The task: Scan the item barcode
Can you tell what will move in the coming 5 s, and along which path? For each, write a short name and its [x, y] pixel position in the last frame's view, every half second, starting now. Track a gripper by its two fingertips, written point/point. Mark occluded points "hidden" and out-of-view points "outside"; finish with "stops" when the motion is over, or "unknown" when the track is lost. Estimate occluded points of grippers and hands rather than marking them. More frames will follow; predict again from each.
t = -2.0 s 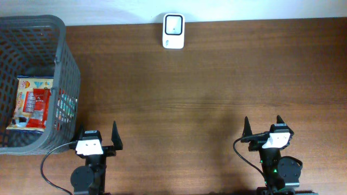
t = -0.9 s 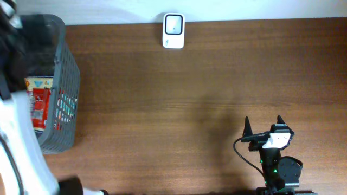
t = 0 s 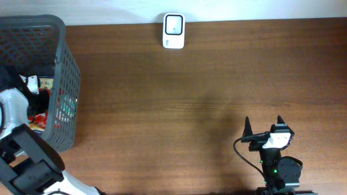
red snack bag: [39, 108] [128, 52] [157, 79] [175, 96] stops
teal tissue pack: [66, 107] [66, 107] [66, 107] [66, 107] [29, 62] [164, 85] [193, 102] stops
orange tissue pack: [60, 112] [60, 112] [60, 112] [60, 112] [60, 112] [60, 112] [60, 112] [60, 112] [4, 43] [210, 94] [211, 102]
left gripper: [43, 102]/[43, 108] [97, 50]/[96, 57] [37, 62]/[39, 72] [36, 88]/[37, 100] [25, 58]/[25, 66] [167, 79]/[162, 88] [166, 50]/[163, 67] [53, 99]/[50, 111] [0, 39]/[1, 49] [214, 80]/[204, 91] [51, 12]/[55, 30]

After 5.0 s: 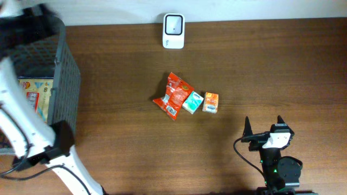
large yellow packet: [31, 104] [40, 88] [61, 47] [148, 47] [183, 72] [197, 82] [197, 82] [231, 74] [235, 66] [214, 60] [197, 65]
left gripper: [51, 12]/[55, 30] [47, 67]/[34, 81] [63, 25]/[53, 41] [135, 28]/[130, 41] [128, 26]/[129, 44] [124, 24]/[128, 45] stops
right gripper: [247, 116]/[279, 115] [247, 116]/[279, 115] [247, 116]/[279, 115] [243, 118]/[275, 113] [234, 121]/[264, 107] [196, 104]/[225, 92] [177, 89]/[195, 83] [220, 80]/[224, 76] [229, 65]/[229, 62] [210, 50]/[210, 46] [192, 52]/[193, 50]

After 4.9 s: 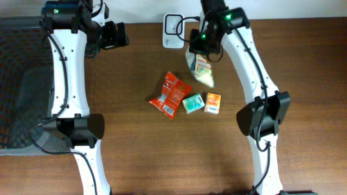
red snack bag: [171, 95] [168, 97] [168, 97] [165, 102] [164, 105] stops
orange tissue pack: [213, 103] [213, 103] [213, 103] [210, 108] [205, 115] [203, 119] stops
large yellow packet: [200, 67] [184, 60] [223, 73] [205, 77] [194, 76] [206, 67] [214, 64] [205, 55] [189, 40] [325, 66] [330, 84]
right gripper: [192, 52]/[194, 50] [190, 53]/[190, 49] [244, 64]/[234, 56] [226, 68]/[217, 63] [213, 69]/[207, 66] [192, 74]/[199, 74] [198, 73]/[201, 68] [200, 61]/[198, 53] [186, 46]/[185, 41] [309, 56]/[307, 52] [219, 56]/[221, 46]

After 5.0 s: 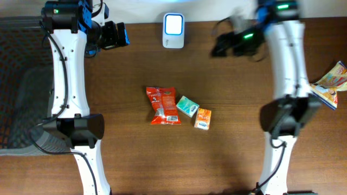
red snack bag: [164, 105] [163, 106] [175, 97] [209, 67] [186, 79] [192, 76] [187, 78] [191, 80] [186, 81] [179, 72] [172, 49]
teal tissue pack: [188, 106] [188, 106] [192, 104] [206, 99] [206, 103] stops
right gripper: [214, 56]/[216, 45] [164, 98]/[159, 95] [174, 89]/[173, 86] [199, 59]/[203, 58] [171, 76]/[175, 74] [179, 99]/[182, 86] [181, 83]/[184, 80] [179, 92]/[183, 85] [180, 88]/[181, 83] [179, 74]/[178, 71] [172, 55]/[173, 51]

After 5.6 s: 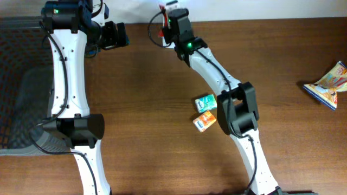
red snack bag: [165, 23] [277, 29] [321, 74] [323, 72] stops
teal tissue pack: [206, 103] [206, 103] [206, 103] [204, 102] [194, 94] [181, 90] [196, 99] [203, 108] [204, 110] [203, 110] [200, 100]
right gripper: [164, 33]/[167, 29] [273, 31]/[270, 24] [290, 80]/[272, 65] [213, 109]/[206, 93] [198, 98]/[196, 91] [183, 92]/[183, 89] [195, 99]/[198, 98] [203, 106]/[200, 102] [206, 110]/[201, 106] [207, 109]/[202, 107] [202, 96]/[199, 94]

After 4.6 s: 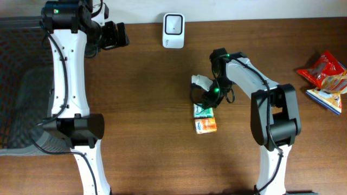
teal tissue pack: [203, 110] [197, 98] [186, 66] [179, 29] [173, 24] hidden hidden [331, 83] stops
orange tissue pack: [205, 126] [205, 126] [205, 126] [205, 126] [205, 126] [205, 126] [205, 126] [205, 126] [205, 126] [184, 90] [194, 53]
right gripper: [207, 109]/[203, 107] [200, 95]/[197, 92] [188, 66]/[187, 62] [180, 30]/[180, 26] [173, 29]/[174, 25] [218, 28]/[220, 23] [253, 46]/[252, 41] [222, 93]/[214, 90] [209, 123]/[198, 119] [188, 88]/[187, 85] [196, 53]/[195, 50]

